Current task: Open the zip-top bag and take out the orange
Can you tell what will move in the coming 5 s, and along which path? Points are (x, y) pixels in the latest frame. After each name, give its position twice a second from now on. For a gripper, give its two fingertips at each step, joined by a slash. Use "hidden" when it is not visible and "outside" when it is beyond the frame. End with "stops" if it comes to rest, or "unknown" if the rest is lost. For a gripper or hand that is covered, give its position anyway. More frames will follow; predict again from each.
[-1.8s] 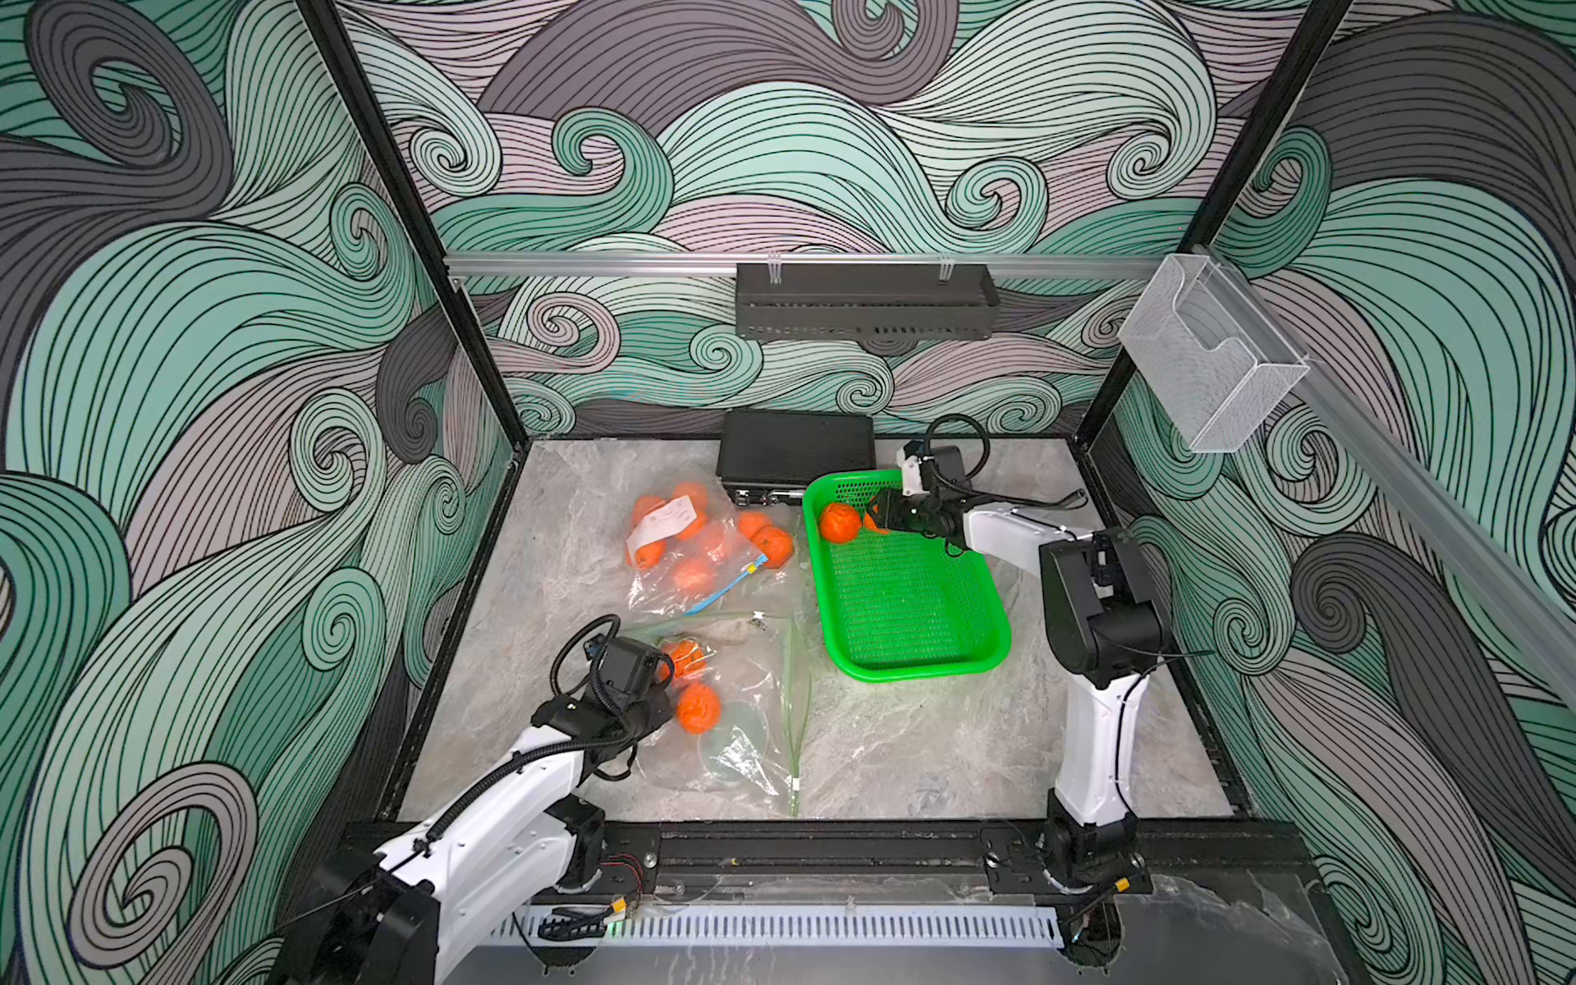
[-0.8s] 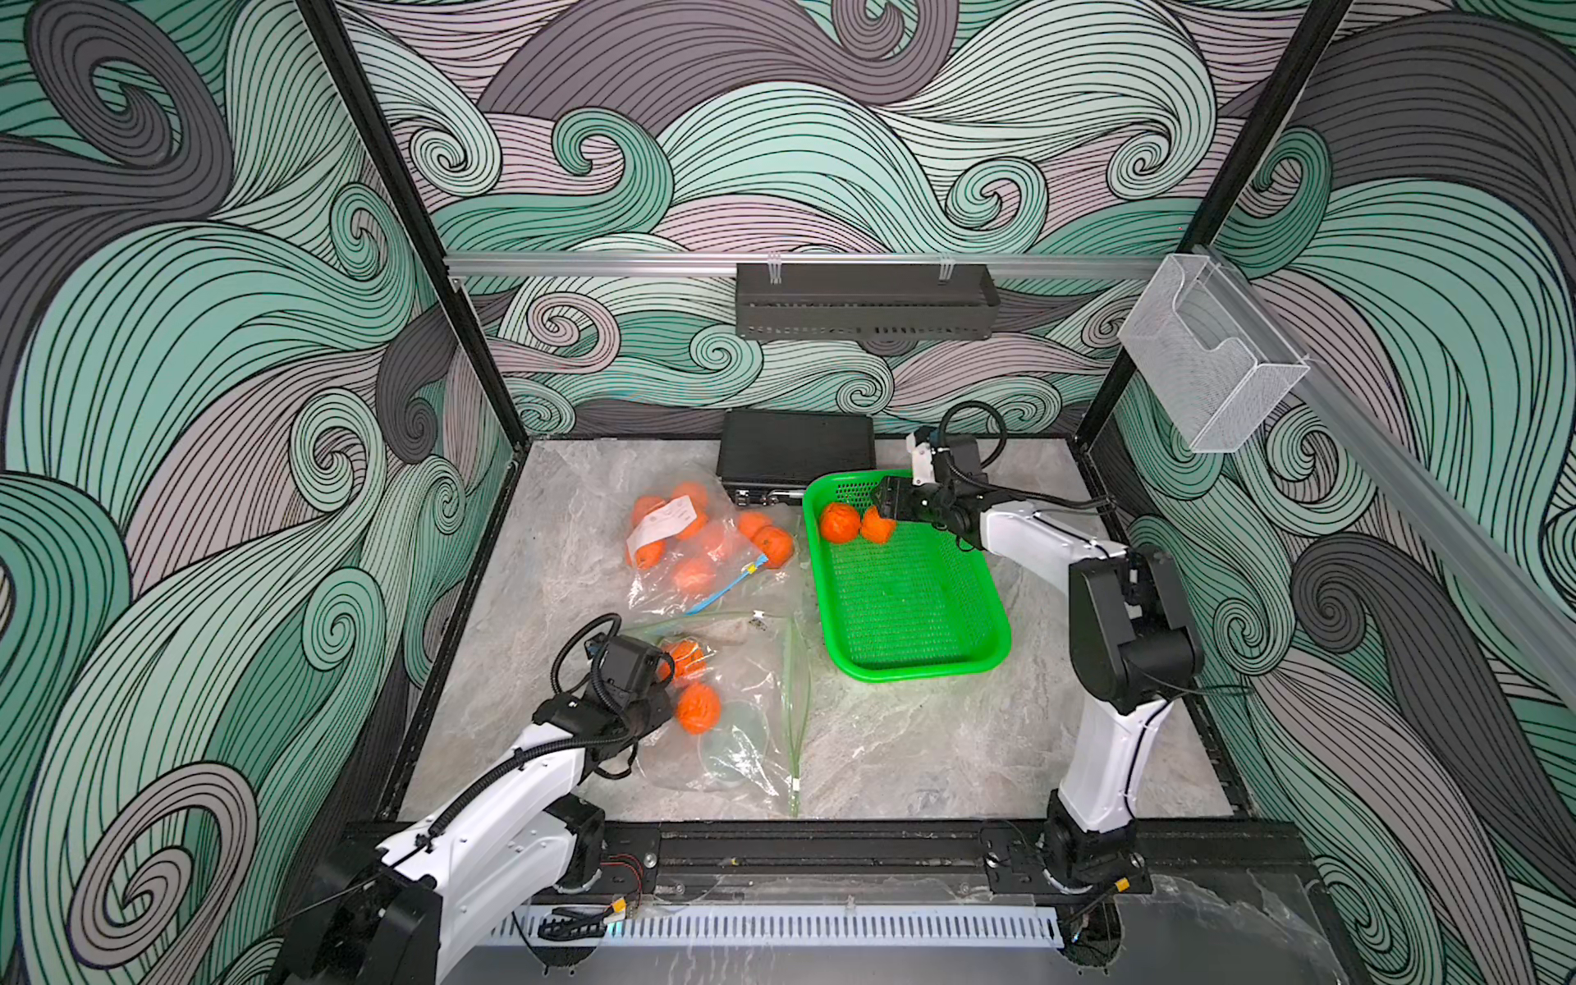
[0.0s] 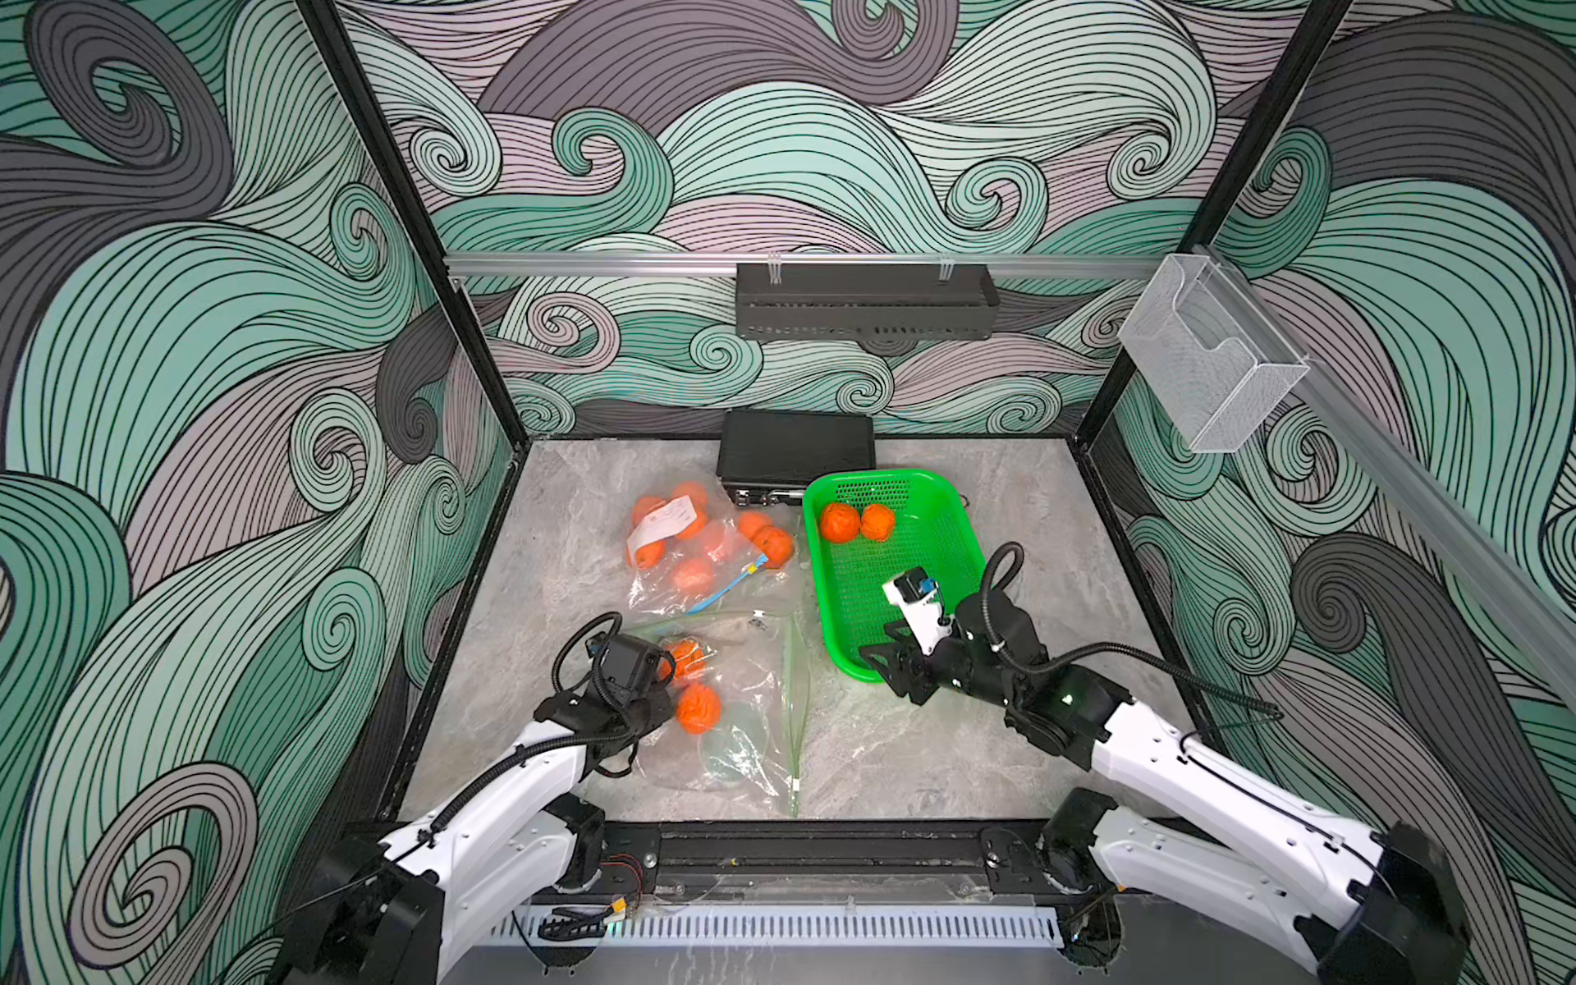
orange: (697, 709) (697, 709) (696, 709) (696, 709) (695, 709) (690, 712) (683, 715) (694, 716) (732, 703) (780, 685) (833, 634)
robot's right gripper: (860, 654)/(882, 634) (820, 704)/(828, 687) (789, 706)/(796, 686) (756, 724)/(765, 681) (723, 724)/(730, 677) (700, 732)/(706, 678) (686, 739)/(688, 687) (698, 739)/(700, 699) (744, 716)/(751, 679) (776, 701)/(786, 667) (831, 673)/(849, 641)

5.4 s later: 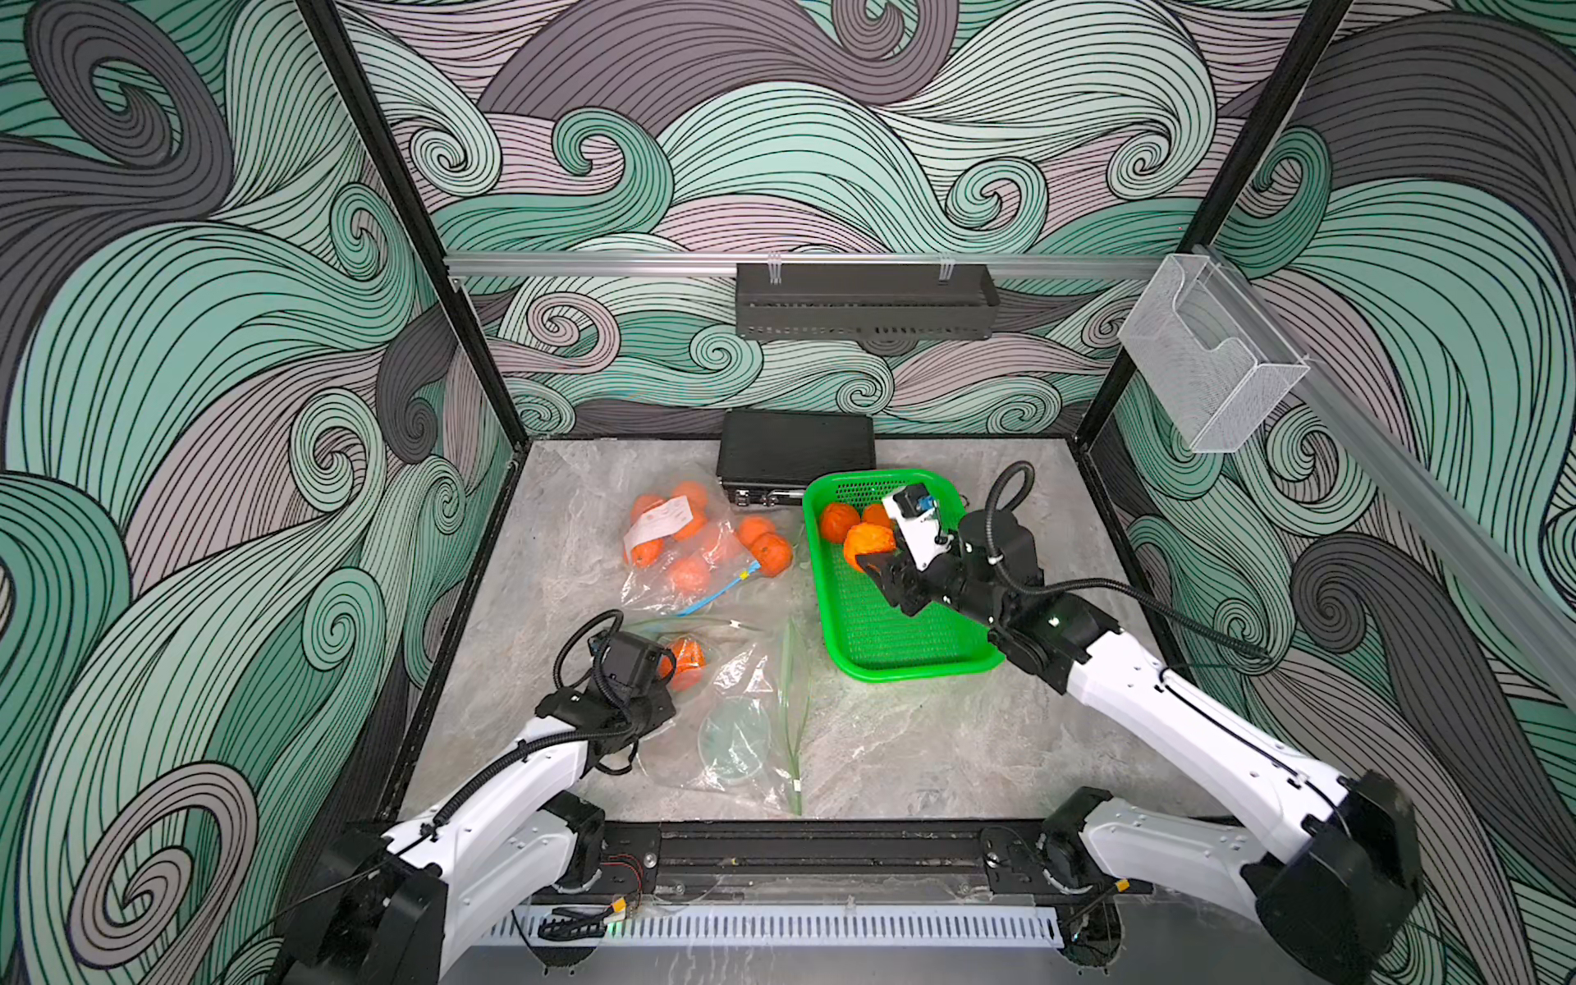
orange: (869, 547) (906, 520) stops
robot's right gripper: (861, 553)/(889, 534) (898, 525)/(927, 516) (908, 515)/(937, 511) (908, 522)/(936, 520) (906, 509)/(934, 507) (900, 511)/(934, 509) (901, 512)/(937, 510) (909, 489)/(949, 484) (846, 624)/(868, 602) (821, 673)/(831, 656) (798, 704)/(802, 692)

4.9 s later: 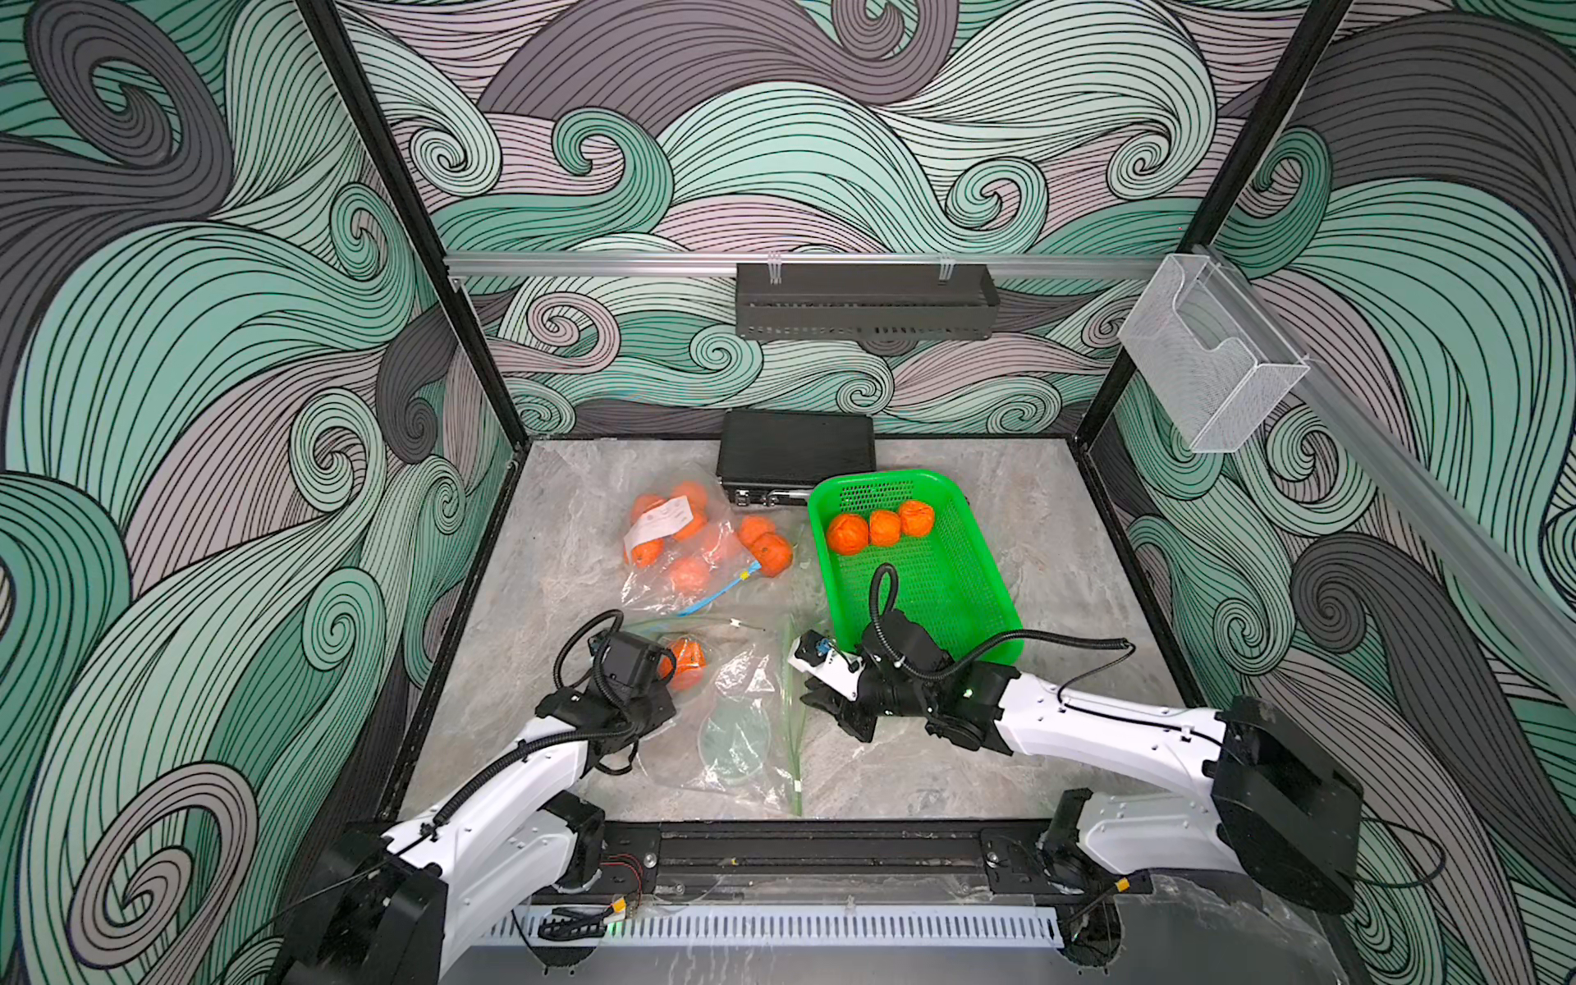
orange: (680, 660) (680, 660) (680, 659) (686, 653) (684, 658) (682, 671) (686, 689) (693, 694) (693, 699) (689, 702) (726, 679)
robot's left gripper: (651, 707)/(652, 706) (651, 707)/(652, 706) (651, 709)/(677, 694) (627, 682)/(679, 650) (640, 649)/(679, 622) (660, 646)/(680, 633) (670, 659)/(672, 658) (675, 650)/(676, 649) (678, 671)/(679, 670) (678, 671)/(680, 670) (665, 671)/(666, 670)
robot's right gripper: (802, 701)/(806, 688) (785, 700)/(787, 690) (762, 695)/(765, 683) (778, 713)/(780, 702) (776, 713)/(779, 702) (775, 717)/(778, 702) (747, 731)/(752, 708) (728, 732)/(736, 692) (707, 728)/(716, 682) (687, 730)/(695, 684) (727, 711)/(735, 672)

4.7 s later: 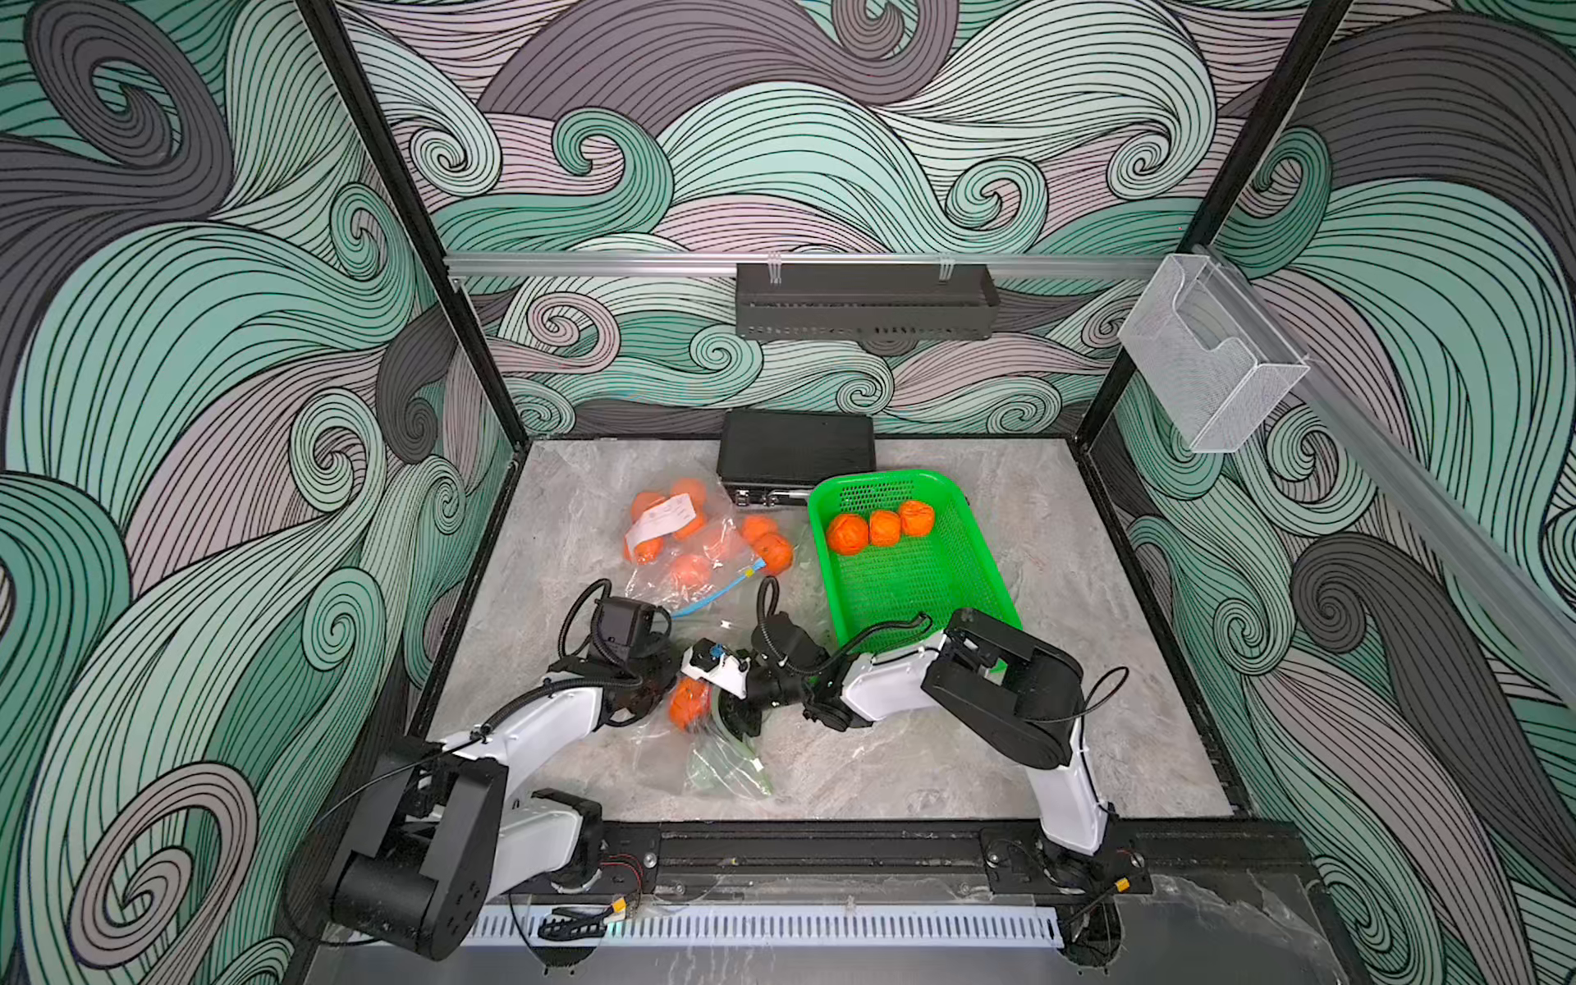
orange: (687, 702) (746, 667) (776, 661) (800, 644) (852, 585) (907, 536) (888, 555) (868, 575) stops
clear bag with green zipper: (702, 709) (719, 704) (711, 706) (708, 705) (701, 707) (699, 707) (699, 707) (699, 707) (699, 707) (697, 707) (673, 667)
robot's left gripper: (677, 671)/(678, 670) (660, 670)/(661, 668) (649, 670)/(650, 669) (640, 671)/(641, 670) (636, 664)/(637, 662) (636, 663)/(637, 662) (636, 663)/(637, 661) (636, 663)/(637, 661) (634, 662)/(636, 660) (633, 650)/(634, 648) (636, 590)/(637, 589)
robot's right gripper: (688, 728)/(695, 687) (744, 691)/(754, 654) (768, 688)/(780, 654) (787, 668)/(803, 632) (841, 595)/(867, 566) (891, 548)/(924, 533) (869, 584)/(899, 574) (855, 583)/(886, 575) (844, 576)/(884, 565) (860, 551)/(903, 536) (868, 565)/(910, 549)

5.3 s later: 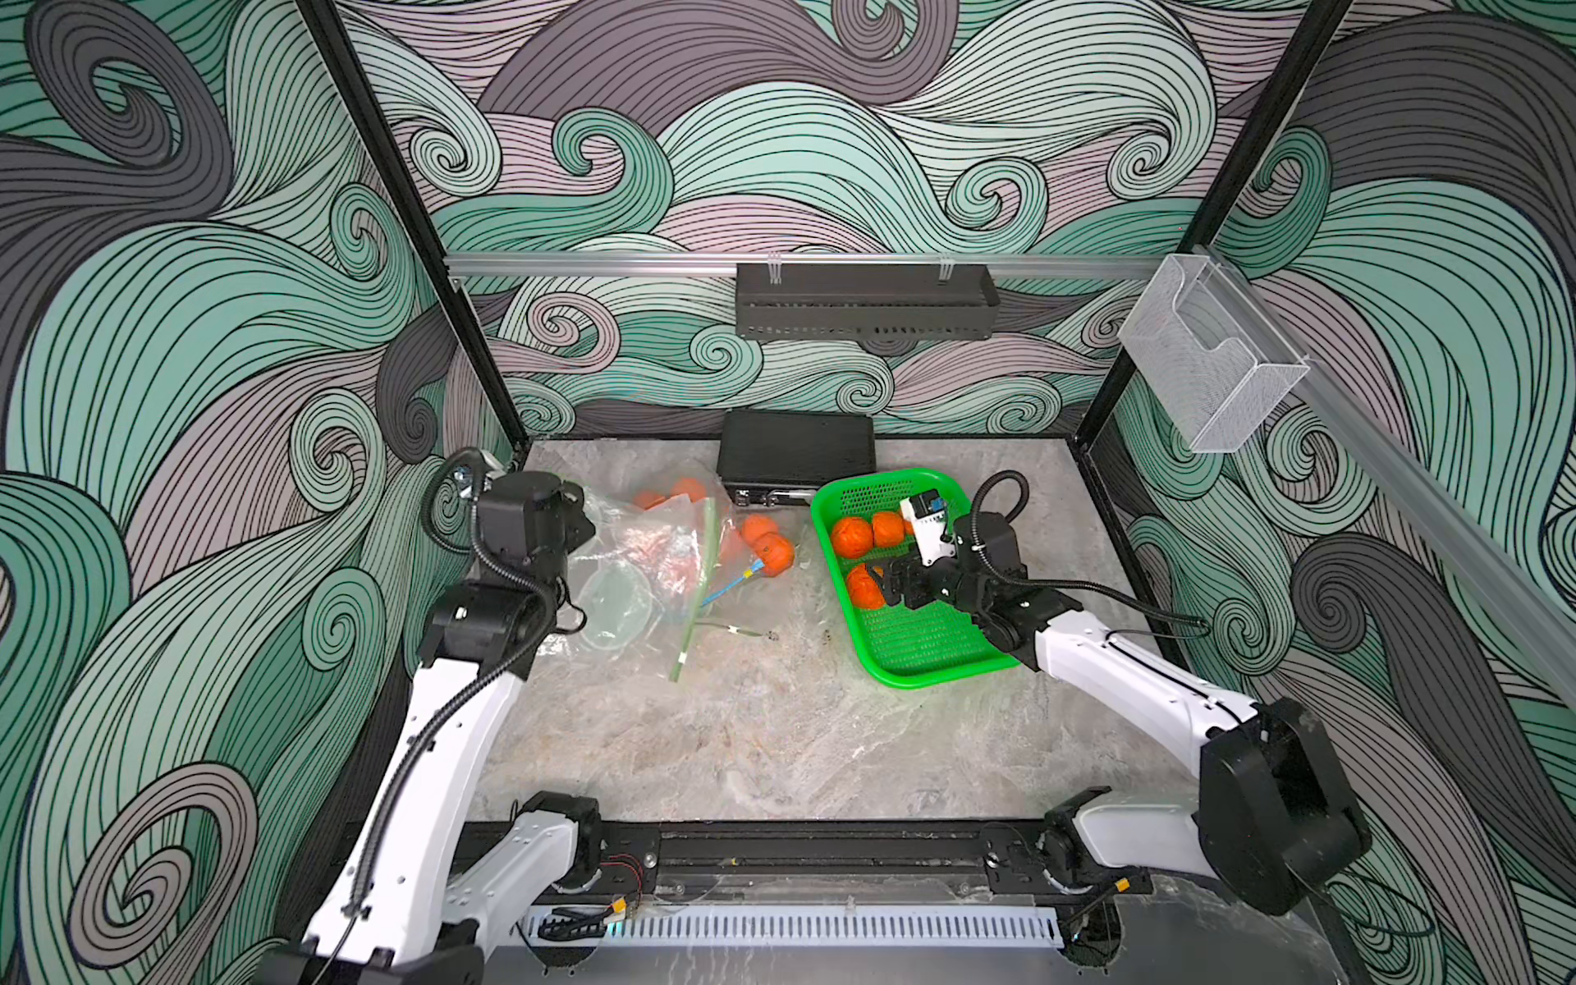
clear bag with green zipper: (626, 586) (532, 613) (518, 615) stops
clear zip bag with green print: (736, 569) (736, 569) (736, 569) (738, 574) (740, 584) (743, 589) (748, 588) (752, 585) stops
orange: (773, 557) (773, 557) (773, 557) (773, 565) (773, 579) (775, 589) (780, 594) (784, 595) (785, 592) (781, 587) (768, 595)
orange: (756, 532) (756, 532) (756, 532) (753, 549) (749, 576) (744, 595) (741, 601) hidden hidden hidden (741, 606)
robot's left gripper: (529, 509)/(547, 496) (481, 484)/(551, 451) (610, 583)/(658, 570) (615, 592)/(660, 584) (665, 561)/(707, 577) (737, 587)/(756, 637) (764, 597)/(772, 628) (773, 611)/(775, 621) (772, 612)/(773, 616) (761, 605)/(763, 610) (742, 618)/(744, 622)
robot's right gripper: (866, 564)/(907, 548) (840, 579)/(874, 556) (773, 664)/(787, 609) (751, 638)/(754, 628) (764, 613)/(765, 611) (779, 624)/(779, 622) (779, 628)/(780, 626) (780, 628)/(780, 626) (782, 620)/(783, 618) (801, 588)/(802, 586) (819, 571)/(819, 569)

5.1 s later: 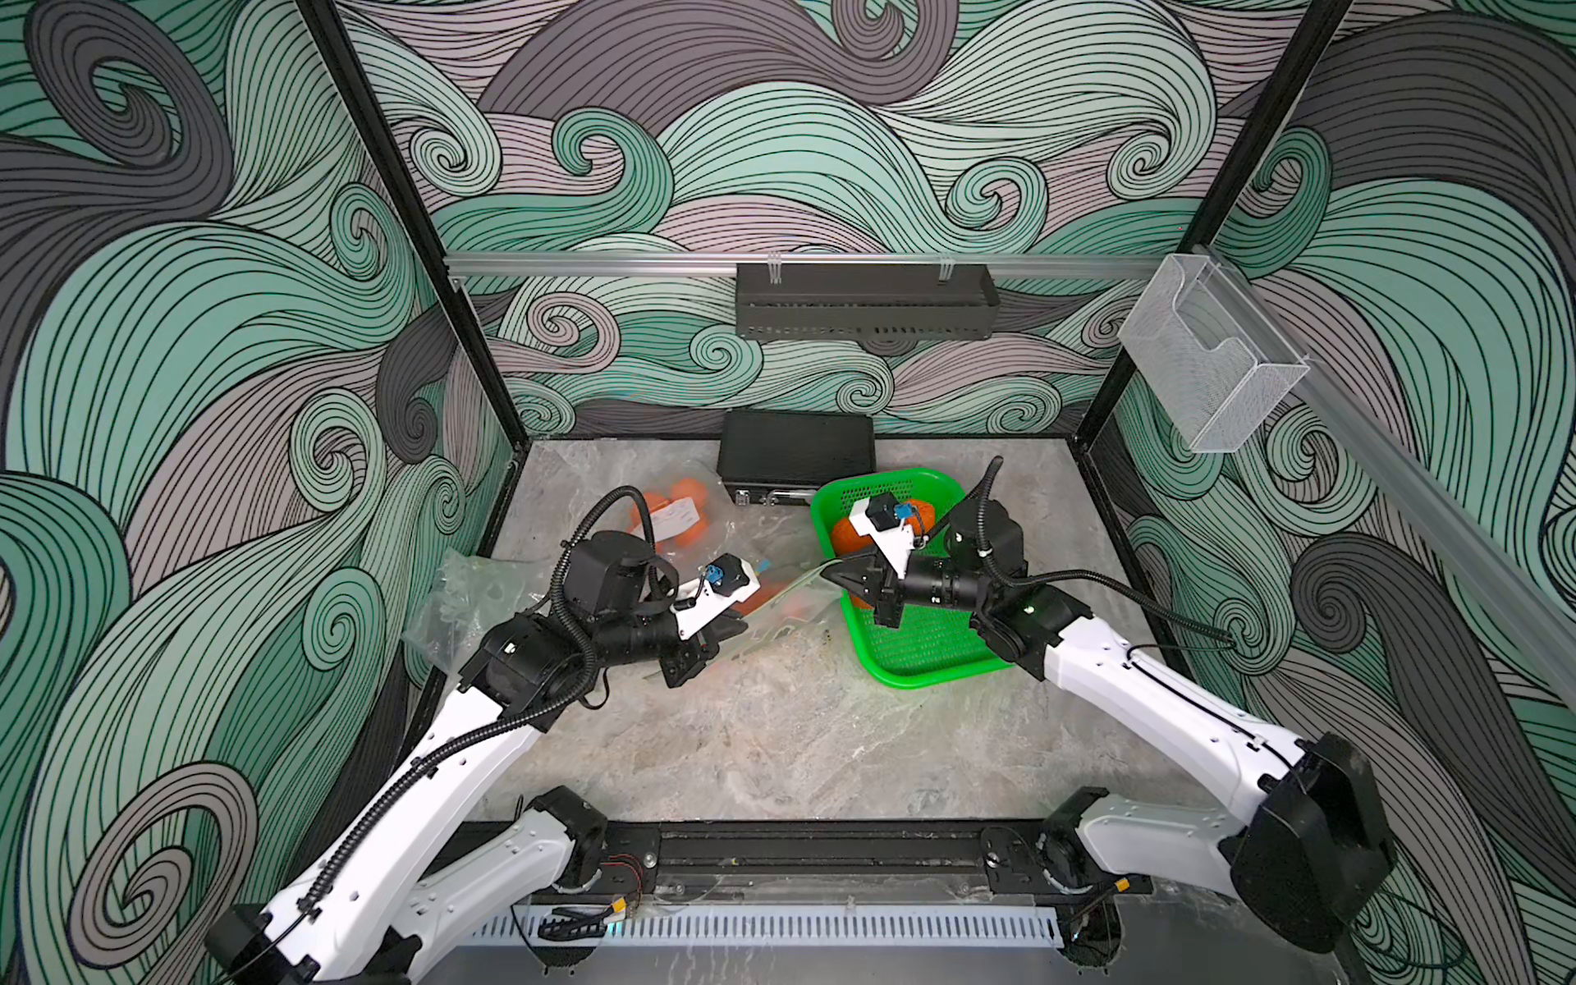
clear zip bag with green print: (761, 591) (761, 594) (761, 596) (758, 600) (746, 609) (744, 613) (738, 607) (696, 585) (640, 542) (721, 665) (734, 682)
orange: (766, 596) (755, 597) (748, 604) (747, 607) (753, 604) (760, 606) (767, 607) (759, 592) (687, 534) (692, 608) (714, 638)
orange: (741, 606) (728, 612) (721, 619) (721, 623) hidden (704, 645) hidden (689, 667) (623, 576) (655, 616) (672, 633)
robot's left gripper: (739, 621)/(741, 625) (715, 630)/(717, 634) (698, 645)/(700, 649) (691, 632)/(719, 678) (734, 565)/(761, 604) (759, 584)/(776, 607) (751, 604)/(752, 605) (670, 493)/(672, 494) (664, 513)/(666, 514) (788, 693)/(790, 694) (797, 706)/(818, 714)
robot's right gripper: (823, 567)/(823, 565) (833, 555)/(834, 554) (839, 552)/(840, 551) (842, 548)/(843, 547) (816, 579)/(817, 578) (816, 580)/(816, 578) (813, 591)/(820, 566) (833, 576)/(852, 536) (834, 577)/(853, 540) (839, 578)/(859, 547) (865, 622)/(883, 601)

